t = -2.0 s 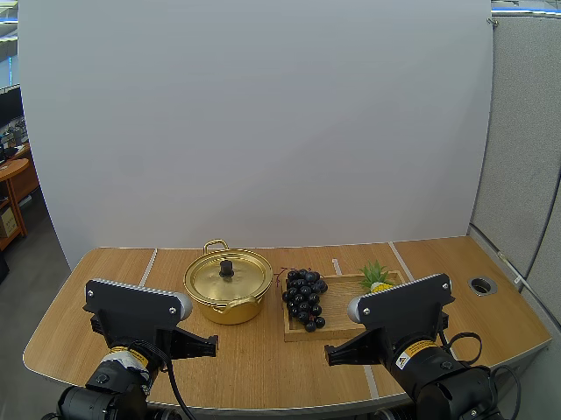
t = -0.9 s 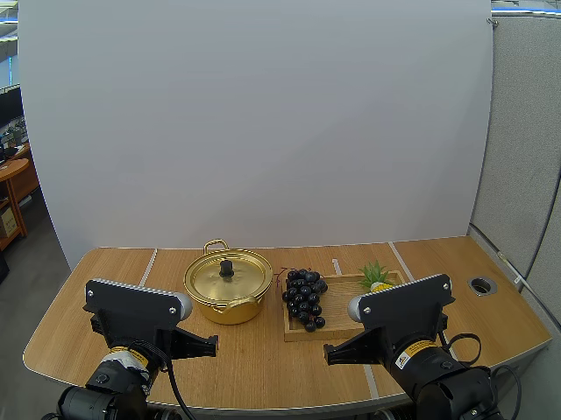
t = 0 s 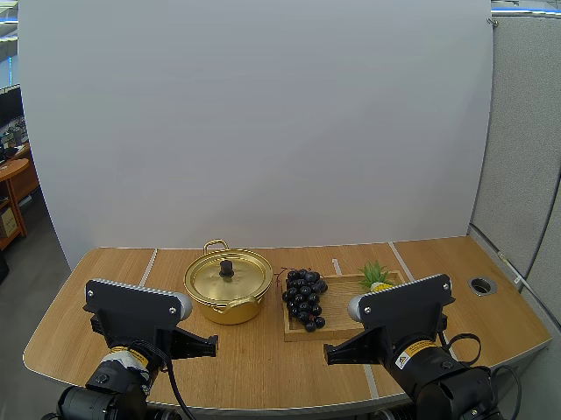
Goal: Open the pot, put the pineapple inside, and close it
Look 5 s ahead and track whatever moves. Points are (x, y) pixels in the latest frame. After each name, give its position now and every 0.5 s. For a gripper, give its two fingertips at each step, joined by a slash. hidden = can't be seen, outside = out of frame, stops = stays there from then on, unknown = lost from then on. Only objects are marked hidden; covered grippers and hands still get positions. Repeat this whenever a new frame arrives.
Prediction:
robot's left gripper: (172, 301)/(172, 301) (172, 301)/(172, 301) (162, 268)/(162, 268) (139, 224)/(139, 224) (109, 202)/(109, 202) (112, 220)/(112, 220) (115, 220)/(115, 220) (153, 215)/(153, 215) (175, 200)/(175, 200) (174, 202)/(182, 204) (157, 205)/(202, 224)
robot's right gripper: (370, 314)/(370, 314) (370, 314)/(370, 314) (377, 272)/(377, 272) (396, 229)/(396, 229) (412, 220)/(412, 220) (414, 246)/(414, 246) (415, 253)/(415, 253) (407, 255)/(407, 255) (398, 255)/(398, 255) (390, 249)/(398, 247) (366, 240)/(417, 230)

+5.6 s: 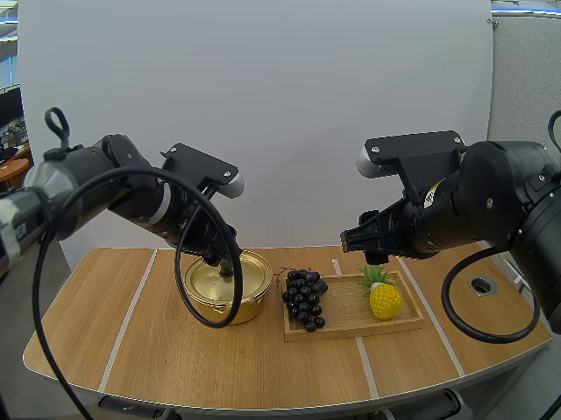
gold pot lid with black knob: (228, 276) (228, 276) (228, 276) (228, 276) (228, 276) (228, 276) (228, 274) (227, 267) (219, 144) (206, 29) hidden
robot's left gripper: (202, 224)/(237, 244) (204, 221)/(238, 241) (212, 222)/(243, 238) (221, 244)/(249, 258) (221, 247)/(247, 262) (218, 252)/(244, 266) (224, 260)/(235, 266) (225, 250)/(235, 255) (215, 125)/(228, 131) outside outside

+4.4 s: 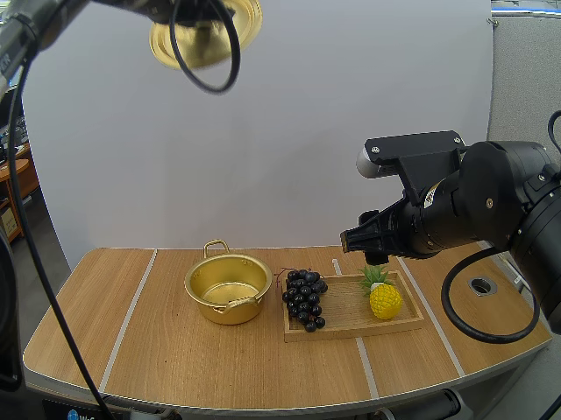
yellow toy pineapple: (382, 292) (382, 292) (382, 292) (382, 292) (382, 292) (382, 292) (382, 292) (381, 292) (379, 293) (359, 234) (336, 193)
robot's left gripper: (197, 5)/(213, 10) outside outside stops
robot's right gripper: (366, 240)/(417, 230) (366, 240)/(417, 230) (371, 242)/(420, 235) (366, 261)/(410, 254) (380, 270)/(420, 264) (371, 274)/(408, 267) (369, 283)/(405, 276) (362, 298)/(397, 292) (360, 306)/(394, 300) (365, 271)/(394, 267) (308, 197)/(340, 188)

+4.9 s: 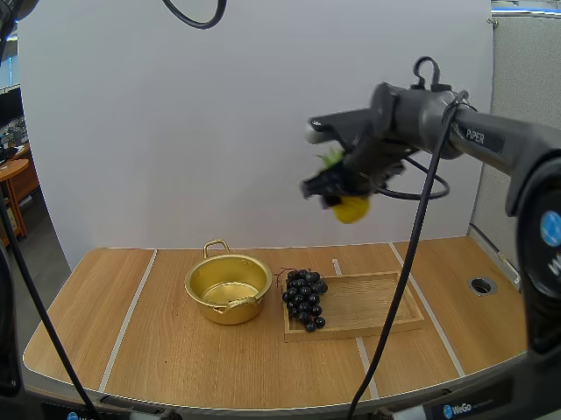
yellow toy pineapple: (344, 187) (306, 215) (268, 243) (231, 271) (230, 283) (230, 289) stops
robot's right gripper: (330, 200)/(362, 192) (227, 221)/(257, 207) (212, 261)/(238, 247) (215, 282)/(239, 268) (217, 299)/(242, 282) (209, 260)/(239, 242) (214, 197)/(252, 178) (247, 181)/(292, 159) (306, 195)/(308, 194) (339, 232)/(339, 232) (360, 247)/(360, 247)

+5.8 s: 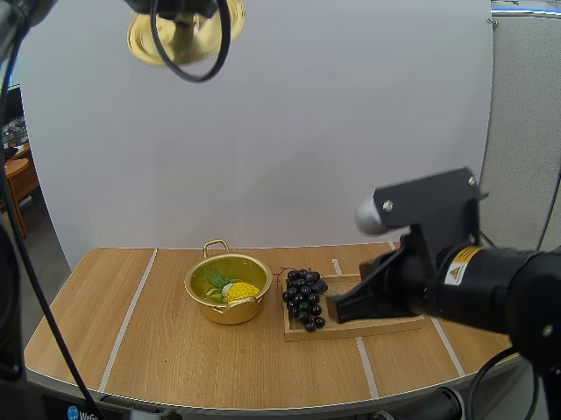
gold pot lid with black knob: (186, 25) (198, 131) (212, 204) (221, 244) (223, 263) (225, 272) stops
robot's left gripper: outside (189, 92)/(202, 99) (213, 177)/(224, 184) (220, 222)/(230, 228) (221, 243)/(231, 248) (223, 255)/(232, 260) (225, 260)/(234, 265) (222, 265)/(240, 274) (218, 237)/(243, 250) (196, 148)/(230, 173) (150, 93)/(201, 125)
robot's right gripper: (375, 245)/(375, 245) (365, 264)/(365, 264) stops

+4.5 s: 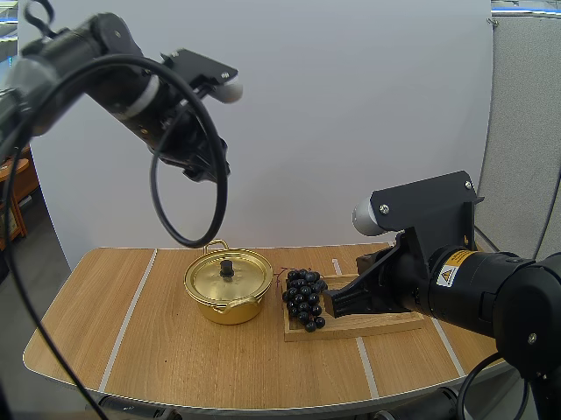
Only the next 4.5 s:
robot's left gripper: (196, 148)/(230, 173) (150, 93)/(201, 125) (140, 108)/(141, 108) (135, 187)/(135, 187) (106, 180)/(106, 180) (154, 242)/(154, 242) (160, 283)/(160, 283) (160, 301)/(160, 301) stops
robot's right gripper: (365, 261)/(365, 261) (365, 260)/(365, 260) (364, 260)/(364, 260) (367, 239)/(367, 239) (395, 186)/(395, 186) (376, 277)/(376, 277) (376, 297)/(376, 297) (378, 312)/(378, 312) stops

